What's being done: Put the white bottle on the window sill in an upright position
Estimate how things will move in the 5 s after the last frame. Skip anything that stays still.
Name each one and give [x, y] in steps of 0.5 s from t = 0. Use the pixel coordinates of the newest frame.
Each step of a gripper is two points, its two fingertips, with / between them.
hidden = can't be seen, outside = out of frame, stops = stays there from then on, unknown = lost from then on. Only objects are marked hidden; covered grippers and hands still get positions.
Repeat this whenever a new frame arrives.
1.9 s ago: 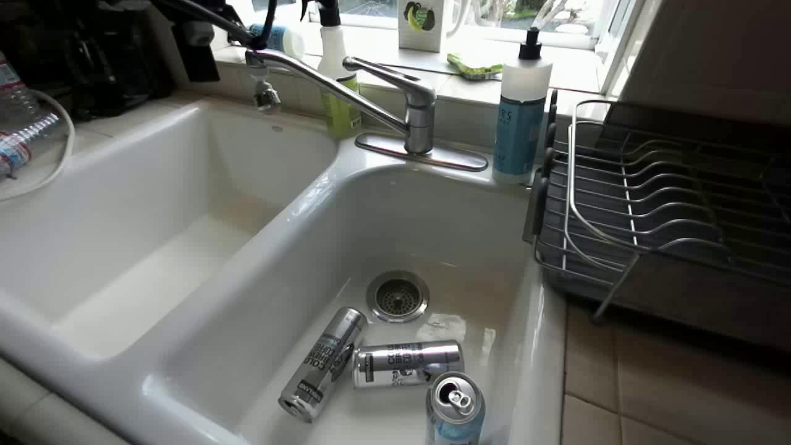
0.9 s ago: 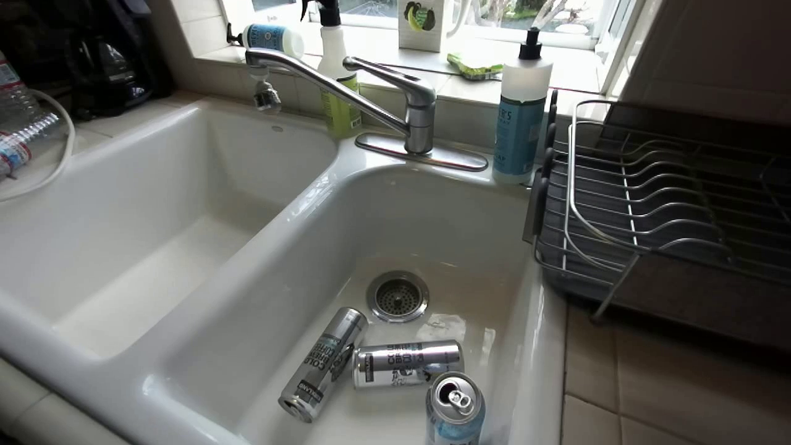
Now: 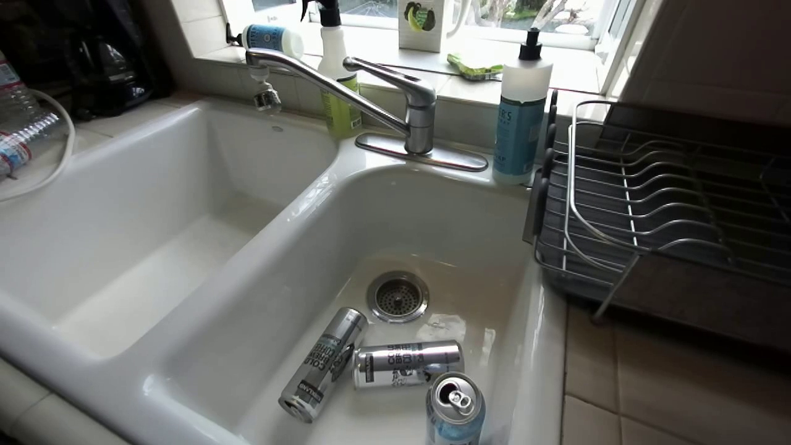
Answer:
black robot gripper: outside outside outside outside [187, 14]/[215, 0] [195, 25]/[223, 2] [205, 36]/[231, 12] [215, 43]/[237, 20] [220, 45]/[240, 23] [225, 48]/[243, 26] [234, 51]/[246, 26]

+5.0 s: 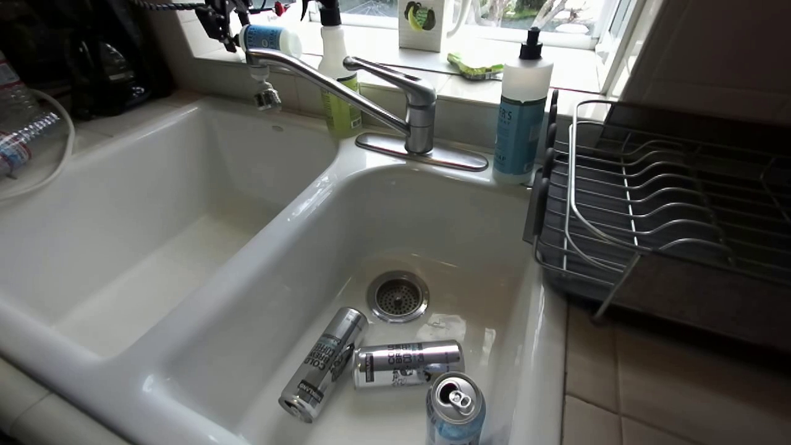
white pump bottle with blue label: [269, 40] [269, 36] [269, 27] [269, 6] [263, 5] [252, 13] [243, 17] [250, 18] stops

